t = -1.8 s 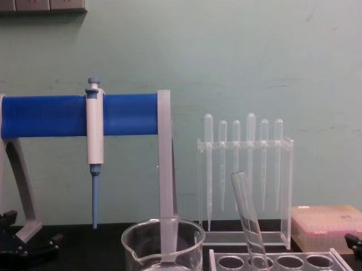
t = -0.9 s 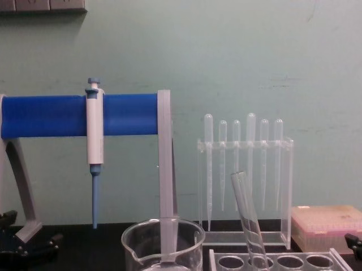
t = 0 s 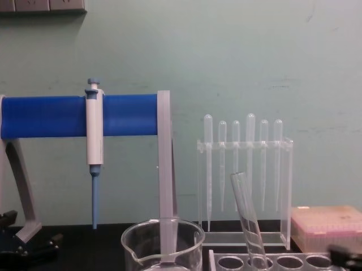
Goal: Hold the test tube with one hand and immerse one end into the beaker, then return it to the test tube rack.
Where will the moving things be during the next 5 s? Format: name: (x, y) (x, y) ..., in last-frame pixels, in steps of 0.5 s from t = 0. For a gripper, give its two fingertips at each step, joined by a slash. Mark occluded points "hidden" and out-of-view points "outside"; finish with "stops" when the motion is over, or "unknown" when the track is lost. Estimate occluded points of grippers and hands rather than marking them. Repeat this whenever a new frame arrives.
glass test tube: (255, 246) (255, 246) (255, 246) (254, 246) (262, 210) (271, 173) stops
right black gripper: (308, 270)/(331, 254) (238, 250)/(275, 218) (223, 233)/(257, 208) (233, 224)/(251, 213) (245, 183)/(260, 177) (255, 141)/(271, 138) (256, 137)/(271, 134) stops

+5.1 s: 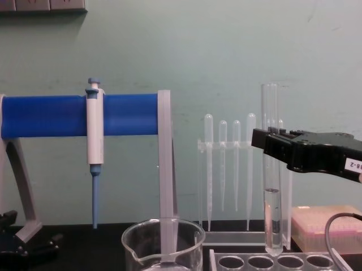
glass test tube: (271, 170) (271, 170) (271, 170) (271, 170) (271, 169) (214, 141) (168, 167) (169, 224) stops
right black gripper: (256, 138)/(271, 135) (256, 138)/(271, 135) (256, 138)/(271, 135) (256, 138)/(271, 135) (255, 137)/(270, 134) (199, 110)/(215, 108) (153, 137)/(169, 134) (153, 197)/(169, 192) stops

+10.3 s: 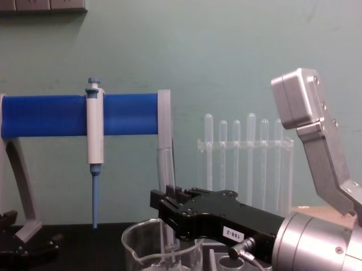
glass test tube: (169, 226) (169, 226) (169, 226) (169, 226) (169, 226) (169, 226) (169, 226) (169, 226) (169, 226) (169, 226) (177, 219)
right black gripper: (154, 199)/(170, 194) (154, 199)/(170, 194) (154, 199)/(170, 194) (154, 199)/(170, 194) (154, 199)/(170, 194) (154, 199)/(170, 194) (154, 199)/(170, 194) (154, 199)/(170, 194) (154, 199)/(170, 194) (154, 199)/(170, 194) (162, 192)/(178, 186)

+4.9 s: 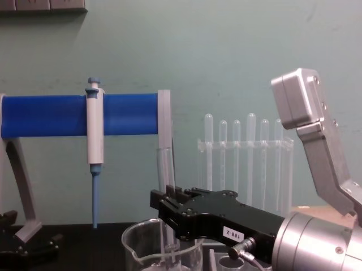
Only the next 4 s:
glass test tube: (169, 226) (212, 190) (255, 154) (262, 179) (260, 213) (257, 227) (254, 241) (253, 247) (253, 247)
right black gripper: (154, 199)/(170, 194) (196, 161)/(212, 157) (238, 123)/(254, 120) (244, 148)/(260, 144) (247, 185)/(264, 178) (271, 206)/(299, 191) (295, 227)/(333, 205) (350, 227)/(361, 208) outside

